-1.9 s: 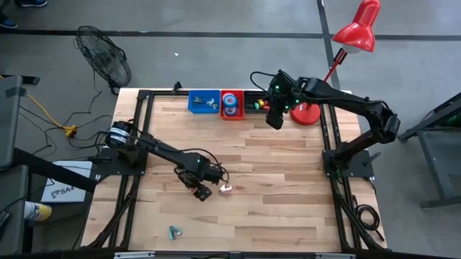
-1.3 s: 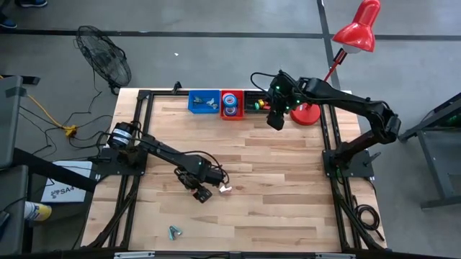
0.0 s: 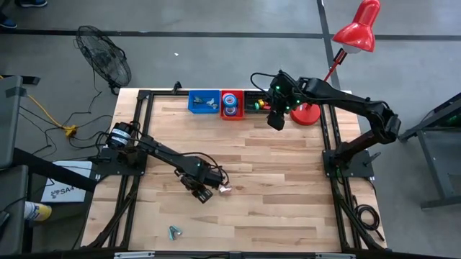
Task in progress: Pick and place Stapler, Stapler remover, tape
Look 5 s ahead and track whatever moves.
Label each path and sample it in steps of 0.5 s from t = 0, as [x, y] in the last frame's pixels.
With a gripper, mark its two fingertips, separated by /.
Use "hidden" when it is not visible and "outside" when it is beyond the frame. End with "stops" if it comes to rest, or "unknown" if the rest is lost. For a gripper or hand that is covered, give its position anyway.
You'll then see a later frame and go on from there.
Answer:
robot's left gripper: [191, 184]/[195, 189] [194, 184]/[196, 187] [219, 162]/[221, 165] [237, 139]/[238, 143] [243, 133]/[245, 137] [248, 132]/[249, 137] [248, 132]/[249, 137] [250, 132]/[251, 136] [250, 132]/[252, 136] [250, 132]/[251, 136] [247, 128]/[250, 139]
robot's right gripper: [267, 118]/[270, 111] [268, 120]/[270, 113] [264, 133]/[263, 125] [262, 145]/[258, 136] [253, 143]/[249, 133] [252, 142]/[249, 132] [252, 140]/[250, 133] [252, 139]/[250, 134] [252, 136]/[251, 134] [252, 136]/[252, 133] [254, 132]/[254, 130]

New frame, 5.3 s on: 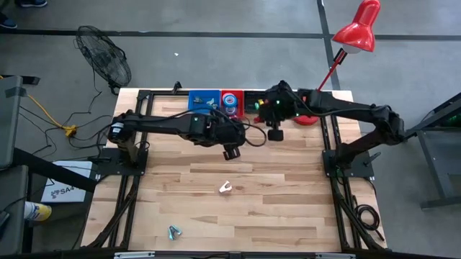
red staple remover: [259, 119] [266, 100] hidden hidden hidden hidden hidden hidden hidden hidden hidden
robot's left gripper: [233, 124]/[237, 135] [225, 122]/[229, 133] [221, 121]/[226, 132] [221, 122]/[226, 133] [218, 126]/[222, 137] [209, 133]/[214, 143] [201, 150]/[208, 160] [195, 178]/[195, 191] [186, 207]/[178, 218] [173, 229]/[163, 239] [168, 222]/[159, 234]
robot's right gripper: [259, 122]/[258, 119] [268, 98]/[268, 96] [261, 96]/[262, 94] [257, 104]/[258, 103] [256, 104]/[258, 101] [256, 103]/[259, 99] [258, 107]/[264, 100] [258, 112]/[262, 104] [259, 122]/[261, 113] [261, 135]/[264, 125] [261, 153]/[264, 142]

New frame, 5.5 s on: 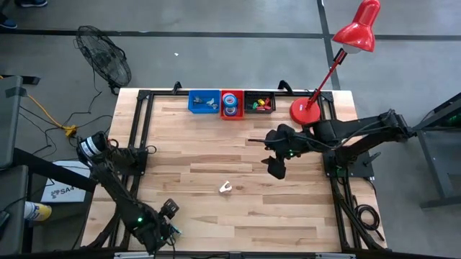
teal staple remover: [174, 232] [174, 232] hidden hidden hidden hidden hidden [226, 119] [228, 94] stops
robot's left gripper: [171, 217]/[161, 226] [178, 221]/[167, 229] [187, 227]/[176, 235] [189, 228]/[179, 238] [189, 231]/[184, 237] [203, 222]/[200, 226] [229, 165]/[229, 169] [228, 108]/[230, 112] [232, 90]/[234, 94] stops
robot's right gripper: [262, 161]/[265, 150] [264, 165]/[267, 153] [264, 168]/[267, 156] [265, 167]/[268, 155] [264, 166]/[268, 154] [264, 163]/[267, 151] [258, 154]/[259, 140] [246, 130]/[244, 117] [241, 105]/[240, 91] [235, 101]/[234, 88] [229, 103]/[228, 92]

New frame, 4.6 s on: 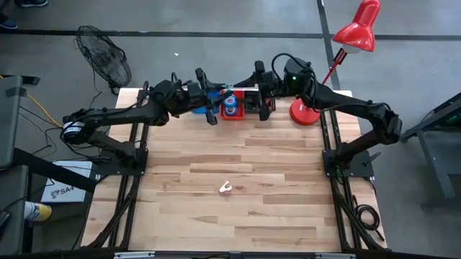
teal staple remover: [227, 90] [228, 93] [228, 94] [229, 94] [229, 95] [232, 95] [246, 86] [256, 88] [256, 95] [256, 100] [254, 104]
robot's left gripper: [232, 85]/[233, 90] [232, 88]/[233, 93] [233, 89]/[233, 94] [233, 91]/[234, 96] [233, 91]/[234, 96] [233, 90]/[235, 99] [233, 89]/[235, 99] [233, 89]/[235, 99] [234, 91]/[236, 101] [230, 98]/[233, 106] [223, 105]/[226, 112]
robot's right gripper: [235, 99]/[234, 87] [229, 103]/[227, 92] [228, 102]/[227, 93] [228, 101]/[228, 96] [228, 102]/[228, 97] [230, 100]/[230, 95] [242, 92]/[243, 88] [261, 93]/[262, 90] [260, 104]/[261, 102] stops

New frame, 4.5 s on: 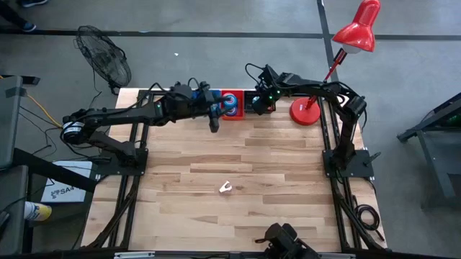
robot's left gripper: [230, 98]/[233, 106] [223, 105]/[226, 112] [219, 112]/[222, 120] [212, 123]/[214, 134] [199, 128]/[201, 139] [203, 125]/[206, 136] [203, 121]/[207, 132] [198, 114]/[203, 125] stops
robot's right gripper: [258, 107]/[261, 105] [258, 107]/[261, 104] [260, 105]/[265, 101] [267, 103]/[272, 98] [274, 100]/[281, 94] [258, 99]/[264, 94] [251, 104]/[257, 99] [250, 108]/[256, 103] [252, 108]/[254, 105] [254, 106]/[254, 105] [253, 104]/[253, 104]

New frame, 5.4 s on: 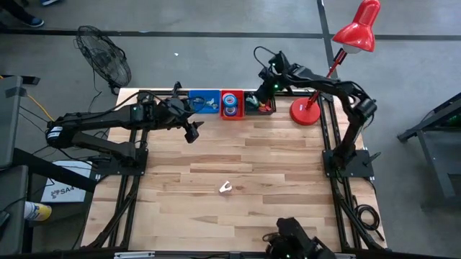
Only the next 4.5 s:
teal staple remover: [252, 101] [246, 89] [238, 92] [234, 99] [231, 104] [230, 105] [230, 106] [225, 105] [210, 97] hidden
robot's left gripper: [197, 111]/[203, 121] [211, 96]/[216, 108] [221, 94]/[226, 108] [230, 96]/[233, 110] [233, 99]/[236, 113] [235, 104]/[236, 113] [235, 107]/[236, 113] [230, 101]/[231, 106] [208, 90]/[210, 93] [199, 94]/[201, 97]
robot's right gripper: [253, 95]/[253, 95] [247, 84]/[247, 84] [239, 90]/[239, 90] [238, 98]/[238, 98] [234, 103]/[234, 103] [233, 103]/[233, 103] [234, 105]/[233, 103] [242, 100]/[240, 91] [254, 86]/[256, 77] [258, 82]/[261, 74]

